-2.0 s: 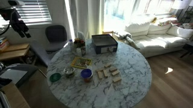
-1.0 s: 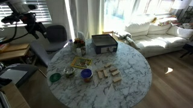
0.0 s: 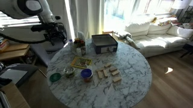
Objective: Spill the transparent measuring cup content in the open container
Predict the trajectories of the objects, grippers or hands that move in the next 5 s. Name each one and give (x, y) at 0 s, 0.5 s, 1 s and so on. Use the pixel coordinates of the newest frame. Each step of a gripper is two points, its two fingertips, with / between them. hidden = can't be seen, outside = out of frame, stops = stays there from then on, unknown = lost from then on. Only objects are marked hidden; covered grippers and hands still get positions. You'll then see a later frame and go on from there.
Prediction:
transparent measuring cup: (89, 68) (89, 68) (89, 68) (89, 68) (89, 68) (89, 68) (89, 68) (89, 68) (87, 68) (84, 66) (80, 64)
gripper: (65, 44)/(54, 45) (76, 50)/(65, 51) (84, 54)/(75, 56) (84, 57)/(75, 58) (86, 62)/(77, 63) (88, 63)/(80, 65) (90, 65)/(84, 66) (88, 66)/(86, 67) (85, 66)/(85, 66) (81, 62)/(80, 62) (79, 58)/(78, 58)

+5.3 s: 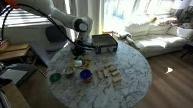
transparent measuring cup: (78, 63) (77, 63) (76, 64) (74, 64) (72, 65) (69, 65) (68, 63) (67, 62) (69, 60) (73, 59) (75, 60)
gripper: (76, 60)/(75, 60) (73, 62)/(72, 62) (73, 61)/(72, 61) (72, 61)/(72, 61) (68, 63)/(67, 63) (65, 62)/(65, 63) (64, 58)/(63, 58) (61, 57)/(61, 57) (63, 61)/(63, 62) (67, 58)/(67, 59) (69, 58)/(69, 58)

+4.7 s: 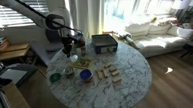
transparent measuring cup: (74, 58) (75, 60) (77, 62) (78, 64) (79, 65) (81, 66) (82, 67) (83, 68) (82, 68) stops
gripper: (69, 57)/(69, 57) (70, 58)/(70, 59) (71, 62)/(71, 62) (74, 64)/(74, 64) (74, 65)/(74, 65) (77, 67)/(77, 67) (78, 68)/(78, 68) (78, 70)/(78, 69) (77, 68)/(77, 68) (77, 68)/(78, 67) (77, 68)/(78, 65)

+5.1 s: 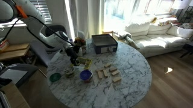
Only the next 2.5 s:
gripper: (77, 66)/(79, 63) (79, 62)/(81, 58) (76, 57)/(77, 55) (73, 51)/(70, 51) (72, 45)/(65, 47) (74, 41)/(64, 44)

